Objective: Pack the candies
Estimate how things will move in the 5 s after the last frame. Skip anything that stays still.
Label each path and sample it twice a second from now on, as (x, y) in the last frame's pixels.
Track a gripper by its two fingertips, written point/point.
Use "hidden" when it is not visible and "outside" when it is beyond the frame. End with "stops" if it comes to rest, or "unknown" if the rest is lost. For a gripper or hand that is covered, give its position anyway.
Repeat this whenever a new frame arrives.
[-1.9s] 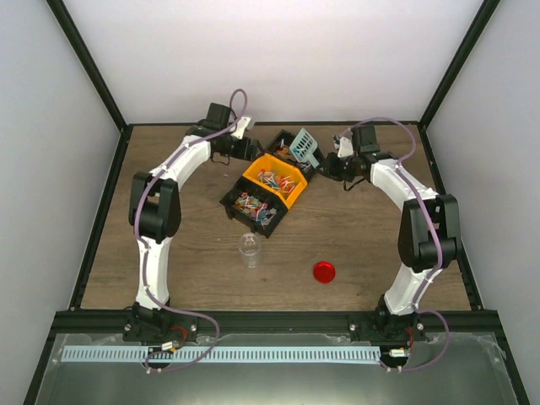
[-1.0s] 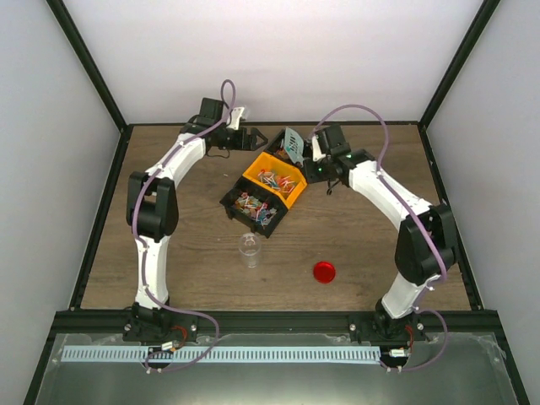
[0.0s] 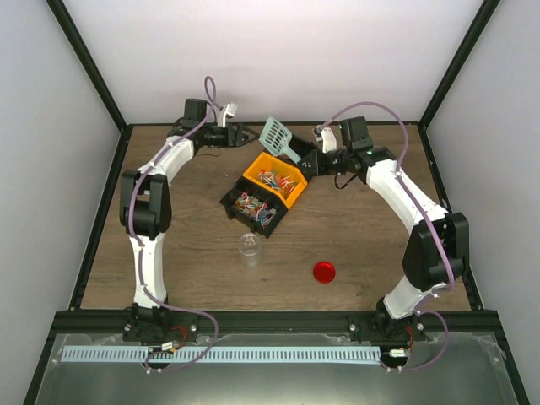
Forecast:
light blue slotted scoop: (278, 139) (268, 144) (269, 144) (272, 141) (280, 132) (279, 132) (280, 132) (281, 132) (281, 132) (286, 131) (304, 129)
robot's left gripper: (248, 137)/(258, 135) (255, 140)/(259, 139) (257, 139)/(258, 139) (255, 137)/(255, 136) (265, 134)/(265, 133) (265, 134)/(265, 134) (266, 135)/(266, 134) (266, 135)/(266, 134) (267, 135)/(267, 134) (267, 137)/(268, 129) (245, 142)/(254, 132)
robot's right gripper: (299, 165)/(301, 165) (290, 170)/(291, 170) (290, 171)/(295, 172) (303, 151)/(314, 158) (304, 143)/(311, 149) (304, 137)/(311, 142) (304, 131)/(309, 135) (304, 130)/(307, 133) (304, 133)/(305, 133) (305, 132)/(306, 133) (329, 127)/(330, 129)

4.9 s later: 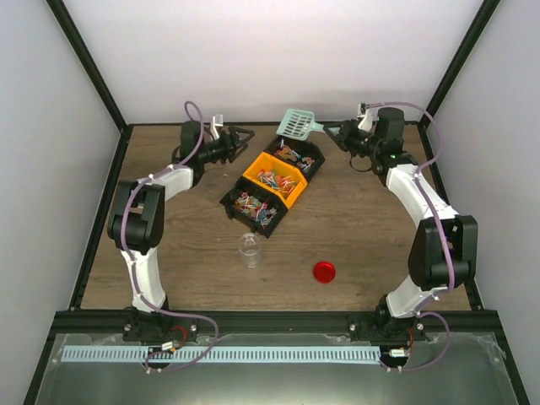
light blue slotted scoop: (303, 126) (315, 150) (313, 152) (314, 160) (315, 163) (312, 157) (313, 154) (305, 151) (303, 150) stops
small batch of colourful candies: (289, 154) (289, 154) (289, 154) (289, 154) (288, 154) (284, 151) (283, 150) (277, 145) (275, 146) stops
robot's left gripper: (248, 143)/(254, 132) (238, 150)/(257, 149) (236, 163)/(253, 164) (242, 169)/(255, 170) (249, 169)/(255, 170) (252, 169)/(254, 169) (253, 169)/(254, 169) (250, 166)/(252, 166) (237, 165)/(250, 167) (246, 165)/(247, 165) (245, 165)/(247, 166)
robot's right gripper: (325, 127)/(326, 129) (330, 149)/(332, 150) (326, 148)/(328, 150) (325, 151)/(327, 153) (326, 157)/(328, 159) (320, 151)/(323, 153) (320, 144)/(323, 146) (310, 147)/(313, 148) (309, 154)/(312, 155) (307, 154)/(310, 155) (304, 152)/(306, 153)

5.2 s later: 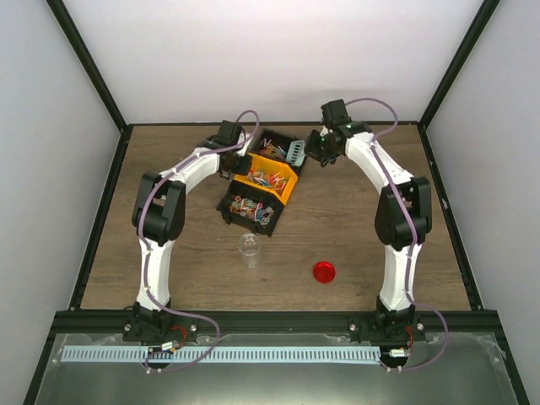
light blue slotted scoop: (299, 152) (303, 157) (299, 158) (292, 157) (290, 156) (298, 160) (293, 158) stops
robot's right gripper: (306, 153)/(308, 155) (314, 157)/(316, 158) (311, 158)/(313, 160) (302, 158)/(303, 159) (302, 155)/(304, 157) (312, 157)/(314, 159) (295, 156)/(297, 158) (294, 164)/(295, 165) (296, 166)/(297, 167) (302, 170)/(303, 172) (306, 170)/(307, 172)

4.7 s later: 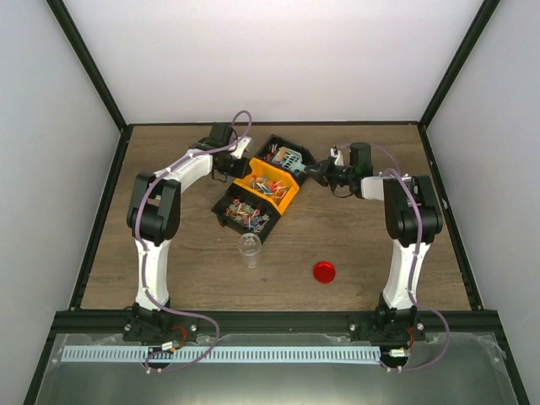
light blue slotted scoop: (292, 160) (289, 156) (283, 158) (282, 160) (280, 171) (275, 199) (273, 215) (273, 221) stops
small batch of colourful candies: (281, 155) (281, 154) (278, 157) (276, 159) (273, 171) (267, 199) (264, 216) (260, 225) (257, 232) (254, 240) (251, 248)
robot's left gripper: (247, 170)/(249, 170) (247, 170)/(249, 171) (245, 168)/(247, 168) (245, 168)/(246, 168) (243, 167)/(246, 167) (237, 167)/(246, 167) stops
robot's right gripper: (304, 170)/(305, 172) (307, 166)/(307, 168) (305, 167)/(305, 169) (306, 166)/(307, 168) (309, 176)/(310, 177) (303, 207)/(303, 208) (302, 221)/(303, 222) (300, 225)/(301, 225) stops

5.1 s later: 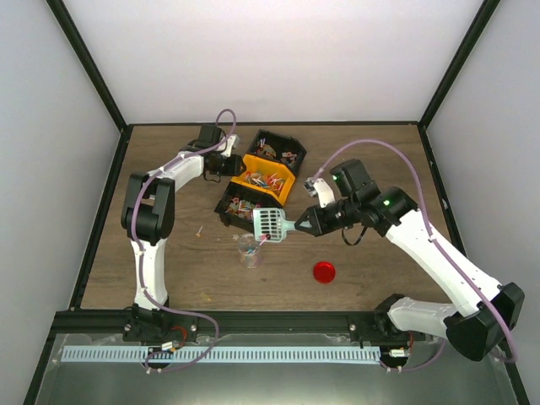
light blue slotted scoop: (273, 224) (270, 223) (270, 204) (276, 170) (283, 144) (278, 140) (279, 142) (291, 152) (302, 161) (309, 170) (309, 179)
joined black and orange candy bins: (262, 182) (262, 182) (262, 182) (262, 182) (262, 182) (262, 182) (261, 181) (268, 179) (275, 177) (280, 176) (280, 176)
robot's left gripper: (235, 168)/(244, 168) (235, 168)/(244, 168) (235, 168)/(244, 168) (230, 161)/(244, 161) (219, 172)/(233, 176) (217, 188)/(229, 193) (225, 189)/(227, 190) (241, 179)/(243, 180) (244, 179)/(246, 180) stops
robot's right gripper: (296, 226)/(298, 226) (288, 226)/(290, 225) (288, 217)/(290, 217) (290, 179)/(293, 179) (307, 149)/(309, 150) (299, 145)/(301, 146) (300, 145)/(301, 147) (315, 164)/(317, 166) (323, 164)/(325, 166) (316, 163)/(318, 165) (316, 174)/(318, 176)

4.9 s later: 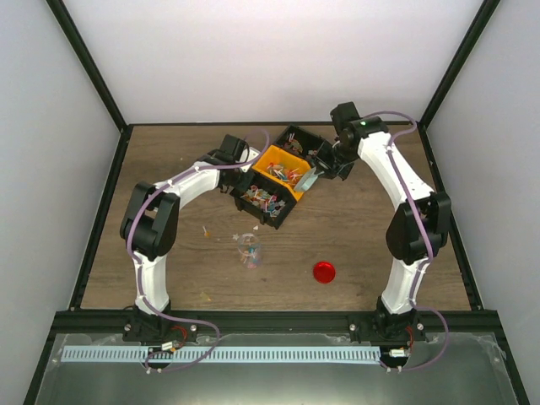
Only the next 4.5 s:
light blue slotted scoop: (309, 179) (305, 179) (299, 176) (293, 173) (300, 177) (297, 175) (288, 171) (290, 175) (292, 177) (294, 179)
robot's right gripper: (316, 173)/(318, 175) (313, 174)/(315, 175) (306, 174)/(308, 176) (297, 171)/(299, 173) (305, 172)/(307, 173) (306, 174)/(308, 175) (291, 173)/(293, 174) (296, 182)/(297, 183) (301, 185)/(303, 186) (305, 186)/(306, 187)

